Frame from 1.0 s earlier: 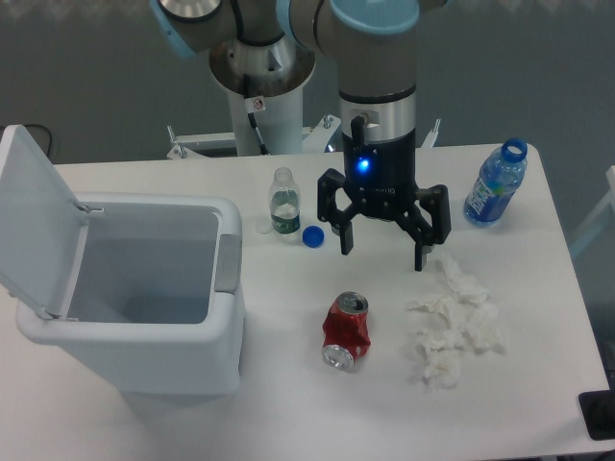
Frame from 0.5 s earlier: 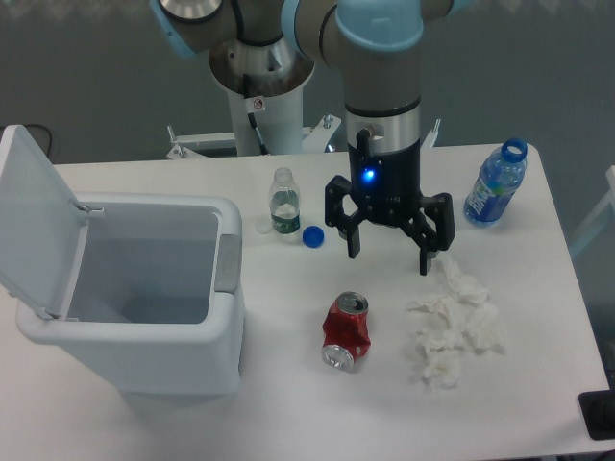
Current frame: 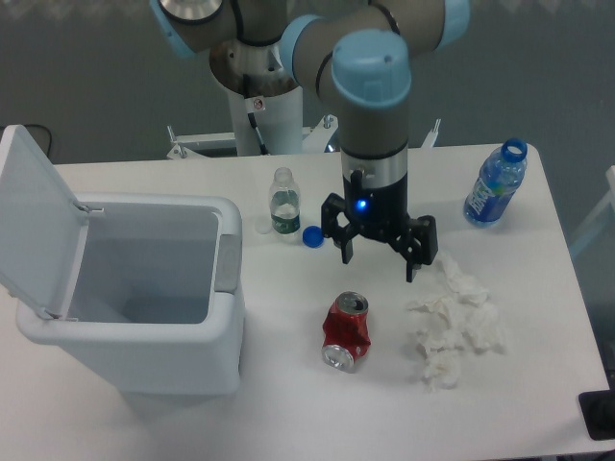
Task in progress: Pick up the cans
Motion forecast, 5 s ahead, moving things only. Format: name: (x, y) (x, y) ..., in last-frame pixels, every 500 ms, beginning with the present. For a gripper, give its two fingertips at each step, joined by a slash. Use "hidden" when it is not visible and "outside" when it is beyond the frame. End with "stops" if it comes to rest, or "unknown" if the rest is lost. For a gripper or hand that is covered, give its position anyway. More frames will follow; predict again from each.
crushed red can: (346, 331) (346, 331) (346, 331) (346, 331) (346, 331) (346, 331) (346, 331) (348, 334) (364, 338) (390, 342) (408, 343)
gripper: (409, 275)/(350, 258) (385, 288)/(333, 268) (371, 305)/(326, 279) (372, 314)/(329, 285) (376, 317)/(334, 287) (376, 320)/(335, 291) (374, 320)/(337, 294) (365, 316)/(345, 301) (373, 319)/(359, 310) (413, 335)/(396, 325) (423, 321)/(406, 310)

